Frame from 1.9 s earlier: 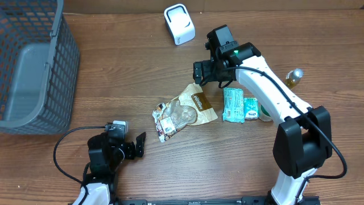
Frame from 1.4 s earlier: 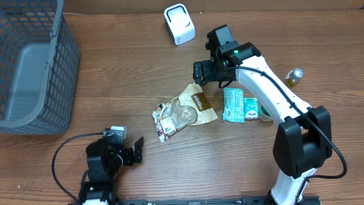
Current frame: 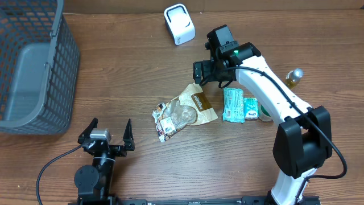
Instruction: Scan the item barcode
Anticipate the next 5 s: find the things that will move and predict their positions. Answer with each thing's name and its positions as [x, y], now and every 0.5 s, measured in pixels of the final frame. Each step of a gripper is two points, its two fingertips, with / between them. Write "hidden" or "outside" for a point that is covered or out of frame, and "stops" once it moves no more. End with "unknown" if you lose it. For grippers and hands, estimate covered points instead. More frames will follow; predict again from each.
robot's right gripper: [197, 78]/[222, 75] [197, 78]/[223, 75] [197, 78]/[222, 75] [197, 78]/[223, 75] [197, 78]/[223, 75] [200, 68]/[227, 64] [218, 75]/[250, 70] [234, 102]/[266, 95] [245, 132]/[276, 125] [257, 140]/[289, 132] [258, 146]/[289, 139]

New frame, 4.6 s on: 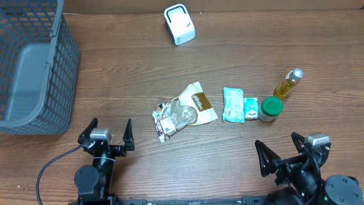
robot's right gripper: [259, 141]/[290, 134] [257, 147]/[288, 139] [260, 135]/[291, 125] [256, 128]/[293, 109] [238, 123]/[268, 108] [242, 122]/[271, 113] [246, 120]/[276, 112] stops

